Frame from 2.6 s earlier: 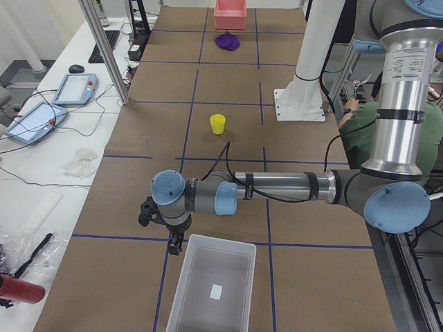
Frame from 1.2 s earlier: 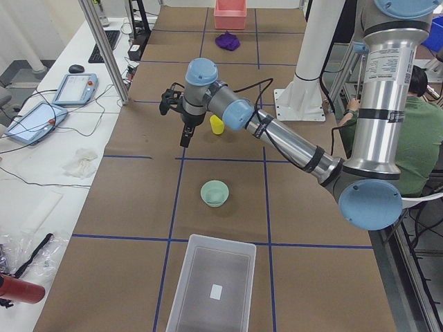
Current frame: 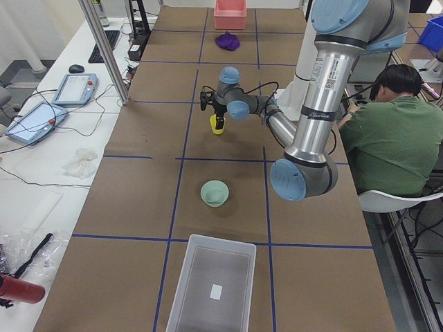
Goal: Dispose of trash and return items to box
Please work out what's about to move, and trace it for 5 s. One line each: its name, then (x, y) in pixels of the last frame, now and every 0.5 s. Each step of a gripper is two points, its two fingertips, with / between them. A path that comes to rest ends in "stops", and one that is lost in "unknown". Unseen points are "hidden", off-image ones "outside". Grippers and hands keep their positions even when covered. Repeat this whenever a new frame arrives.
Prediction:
yellow cup: (217, 124) (217, 124) (217, 124) (217, 124) (205, 114) (194, 109) (185, 115) (176, 121) (170, 124) (169, 124) (166, 129)
robot's left gripper: (217, 129)/(216, 115) (218, 132)/(217, 118) (220, 133)/(219, 122) (218, 130)/(218, 128) (211, 118)/(211, 118) (191, 113)/(191, 112) (178, 119)/(178, 118) (169, 128)/(169, 128) (166, 130)/(167, 129) stops
robot's right gripper: (222, 0)/outside outside (221, 0)/outside (221, 0)/outside (221, 2)/outside (222, 10)/(222, 5) (226, 26)/(226, 21) (226, 41)/(227, 35) (227, 49)/(227, 42) (228, 50)/(228, 44) (228, 48)/(229, 46)

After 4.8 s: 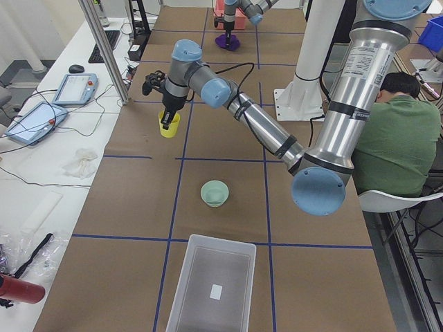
yellow cup: (169, 124) (163, 135) (157, 146) (161, 201) (164, 236) hidden hidden hidden hidden (221, 257) (221, 257)
purple cloth: (227, 41) (226, 41) (225, 41) (223, 33) (221, 23) (220, 14) (219, 6) (219, 4) (220, 2) (220, 1) hidden
robot's left gripper: (165, 129)/(166, 129) (165, 129)/(165, 128) (154, 146)/(154, 146) (140, 206)/(140, 206) (179, 257)/(179, 256) (206, 263)/(206, 262) (216, 271)/(216, 270) (218, 268)/(218, 268) (217, 266)/(218, 261) (210, 268)/(217, 245) (211, 261)/(218, 237)
robot's right gripper: (228, 49)/(228, 44) (228, 46)/(229, 46) (227, 36)/(227, 36) (224, 25)/(224, 25) (223, 15)/(223, 15) (222, 3)/(222, 3) outside outside outside outside outside

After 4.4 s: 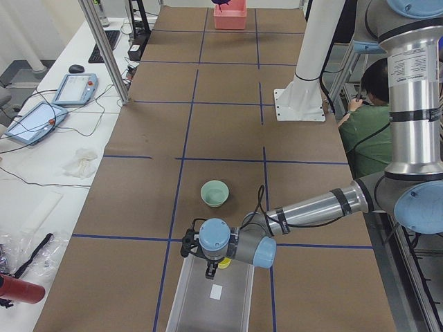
pale green bowl: (215, 193) hidden hidden hidden (215, 193) (215, 193) (216, 192) (220, 187) (224, 183) (217, 187) (201, 198)
purple cloth: (220, 1) hidden hidden hidden (227, 13) stops
robot's left gripper: (213, 270)/(218, 250) (211, 261)/(218, 237) (203, 258)/(210, 232) (189, 229)/(196, 205) (201, 211)/(205, 189) (213, 217)/(215, 197) (217, 213)/(218, 198) (216, 205)/(216, 204) (223, 196)/(223, 195) (224, 196)/(224, 195) (199, 211)/(200, 210)
robot's right gripper: outside outside outside outside outside outside outside outside (225, 2)/outside (227, 9)/(227, 2) (226, 13)/(225, 7)

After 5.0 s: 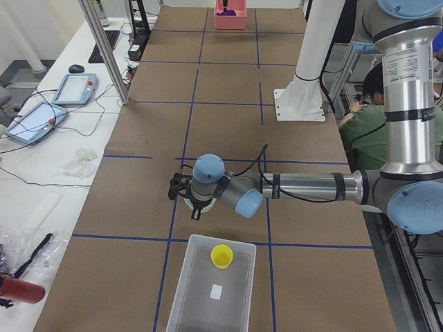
pale green bowl: (199, 199) hidden hidden hidden (215, 313) (215, 311) stops
robot's left gripper: (197, 211)/(197, 211) (177, 233)/(177, 232) (188, 280)/(188, 279) (201, 305)/(201, 304) (203, 320)/(203, 300) (186, 302)/(188, 270) (174, 261)/(181, 232) (184, 238)/(191, 214) (190, 242)/(196, 217) (194, 245)/(201, 220) (195, 247)/(202, 222)

